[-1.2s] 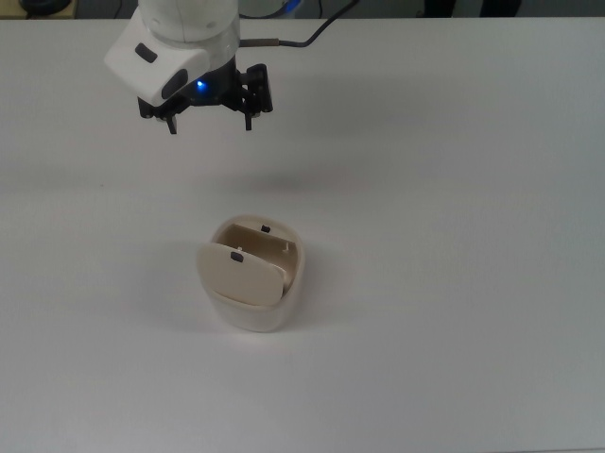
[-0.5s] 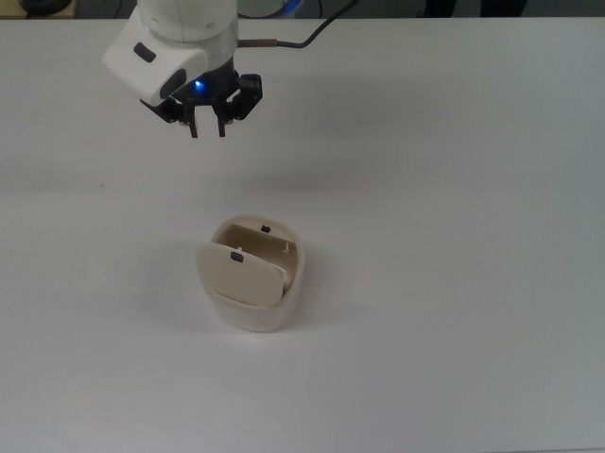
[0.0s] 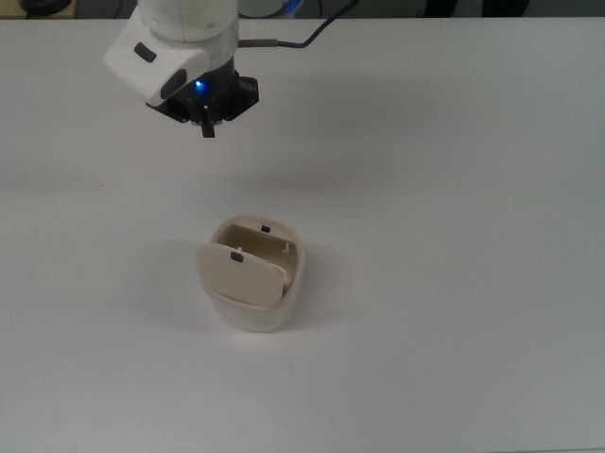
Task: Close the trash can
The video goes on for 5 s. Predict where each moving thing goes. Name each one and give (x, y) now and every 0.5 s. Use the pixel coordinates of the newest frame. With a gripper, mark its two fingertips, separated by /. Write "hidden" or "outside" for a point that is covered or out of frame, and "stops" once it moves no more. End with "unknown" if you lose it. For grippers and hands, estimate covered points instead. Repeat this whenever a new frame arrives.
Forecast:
beige trash can lid: (240, 275) (240, 275) (240, 275) (240, 275) (241, 273) (245, 266) (250, 260) stops
gripper: (210, 133)/(211, 133) (223, 162)/(223, 162) (228, 239)/(228, 239) (232, 255)/(233, 255) (238, 263)/(239, 263) (245, 253)/(246, 253) (252, 229)/(252, 229) (270, 228)/(270, 228) (270, 229)/(270, 229) (267, 229)/(268, 229) (253, 198)/(256, 197)

